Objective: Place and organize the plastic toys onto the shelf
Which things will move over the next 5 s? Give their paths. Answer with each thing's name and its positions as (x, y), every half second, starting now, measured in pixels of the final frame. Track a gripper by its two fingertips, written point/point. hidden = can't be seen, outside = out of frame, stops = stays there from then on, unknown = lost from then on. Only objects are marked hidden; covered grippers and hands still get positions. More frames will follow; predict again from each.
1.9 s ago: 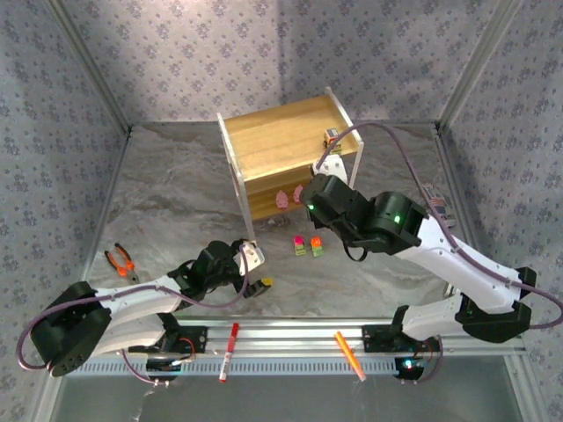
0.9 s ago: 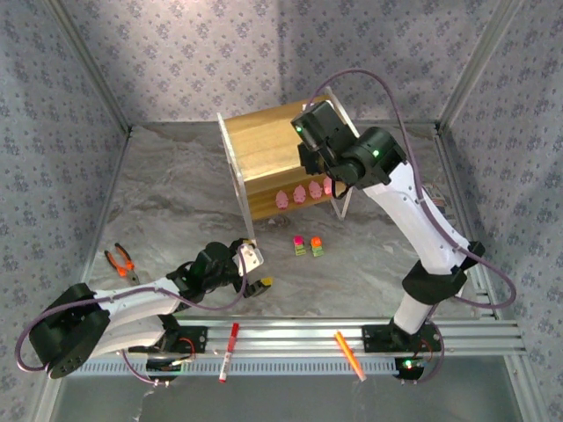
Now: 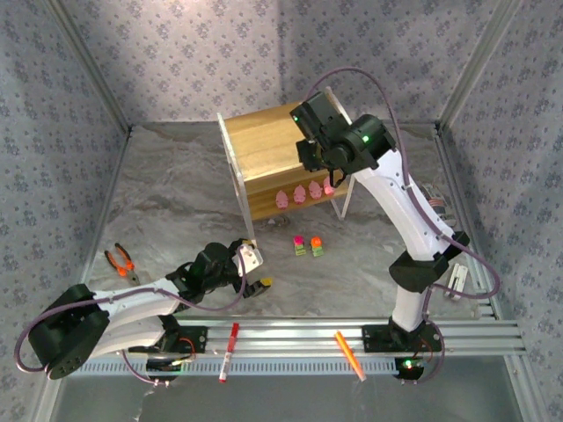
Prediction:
robot's right gripper: (310, 154)/(323, 151) (310, 155)/(323, 152) (309, 153)/(322, 150) (307, 151)/(324, 148) (306, 152)/(323, 148) (305, 151)/(324, 146) (311, 149)/(331, 143) (322, 171)/(343, 164) (327, 202)/(349, 195) (321, 222)/(346, 216) (315, 239)/(342, 234)

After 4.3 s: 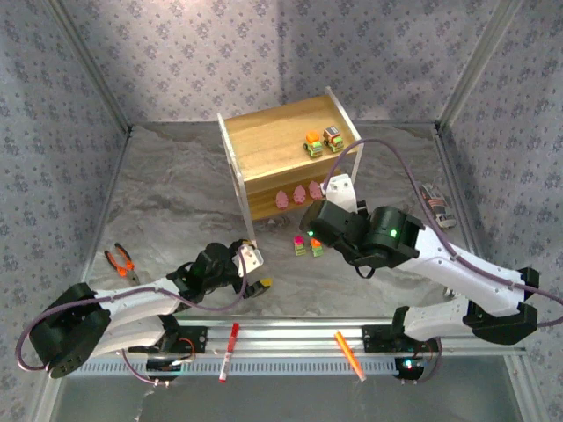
robot's right gripper: (325, 215)/(349, 209) (315, 234)/(343, 228) (319, 244)/(340, 241) (310, 247)/(327, 244) (308, 250)/(324, 249) (313, 252)/(328, 250) (314, 253)/(328, 251) (312, 253)/(326, 251) (310, 250)/(323, 248) (313, 251)/(323, 249) (313, 246)/(323, 244)

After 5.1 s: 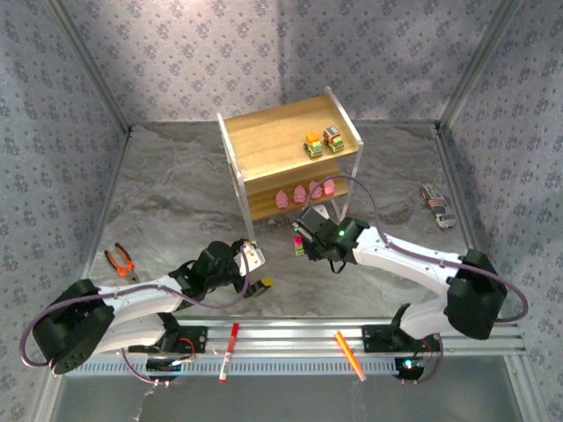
robot's left gripper: (256, 250)/(271, 278) (256, 250)/(270, 278) (250, 242)/(267, 269) (246, 234)/(265, 259) (248, 226)/(266, 253) (232, 235)/(250, 262) (231, 235)/(249, 261) (236, 240)/(253, 266) (237, 239)/(253, 265) (238, 240)/(254, 266) (241, 241)/(257, 267)
robot's right gripper: (312, 245)/(323, 242) (308, 227)/(320, 223) (300, 195)/(314, 190) (291, 162)/(305, 156) (288, 159)/(301, 154) (288, 158)/(301, 154) (290, 155)/(303, 151) (288, 155)/(301, 151) (287, 156)/(301, 151) (287, 155)/(304, 149) (296, 162)/(314, 154)

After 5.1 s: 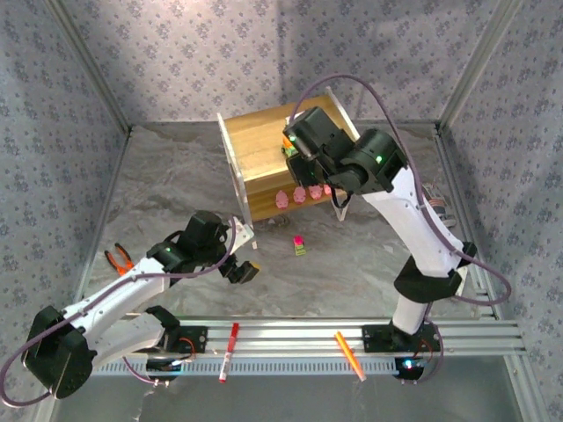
robot's right gripper: (298, 165)/(317, 157) (306, 190)/(325, 181) (307, 211)/(326, 203) (303, 233)/(323, 226) (296, 246)/(315, 240) (291, 253)/(312, 248) (288, 250)/(307, 246) (290, 250)/(309, 247) (291, 250)/(308, 247) stops

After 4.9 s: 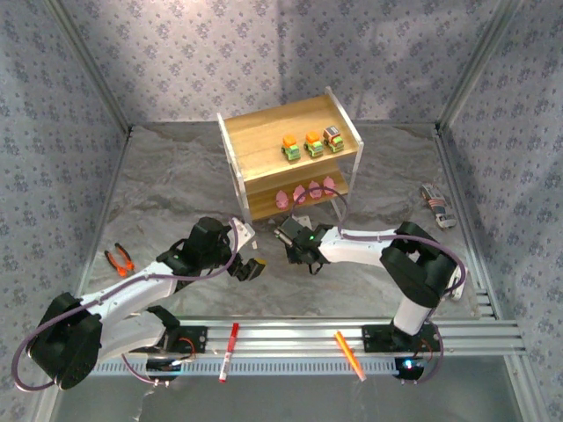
robot's left gripper: (246, 239)/(264, 262) (246, 239)/(264, 262) (246, 239)/(264, 262) (246, 239)/(264, 262) (246, 239)/(264, 262) (246, 239)/(264, 262) (246, 239)/(264, 262) (245, 237)/(263, 260) (241, 229)/(260, 253) (231, 228)/(252, 251) (230, 227)/(251, 250)
robot's right gripper: (295, 251)/(308, 249) (294, 250)/(306, 247) (294, 250)/(305, 247) (296, 249)/(305, 247) (297, 251)/(305, 249) (298, 250)/(307, 247) (296, 235)/(306, 232) (292, 208)/(303, 204) (275, 183)/(286, 178) (268, 161)/(279, 158) (264, 161)/(275, 158)

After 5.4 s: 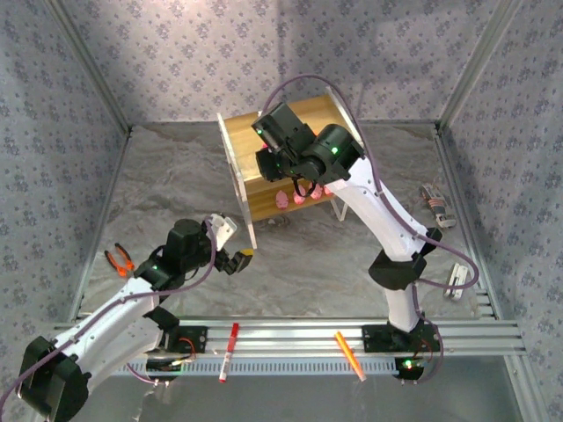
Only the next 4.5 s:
robot's left gripper: (230, 227)/(251, 250) (230, 227)/(251, 250) (230, 227)/(251, 250) (230, 227)/(251, 250) (230, 227)/(251, 250) (230, 228)/(251, 251) (231, 229)/(251, 252) (222, 223)/(245, 244) (209, 221)/(234, 237) (194, 215)/(222, 226)
robot's right gripper: (267, 162)/(278, 159) (265, 162)/(276, 159) (263, 160)/(275, 157) (261, 161)/(277, 157) (260, 161)/(277, 156) (260, 161)/(280, 155) (270, 161)/(292, 154) (307, 178)/(337, 169) (341, 201)/(383, 195) (375, 209)/(415, 212)

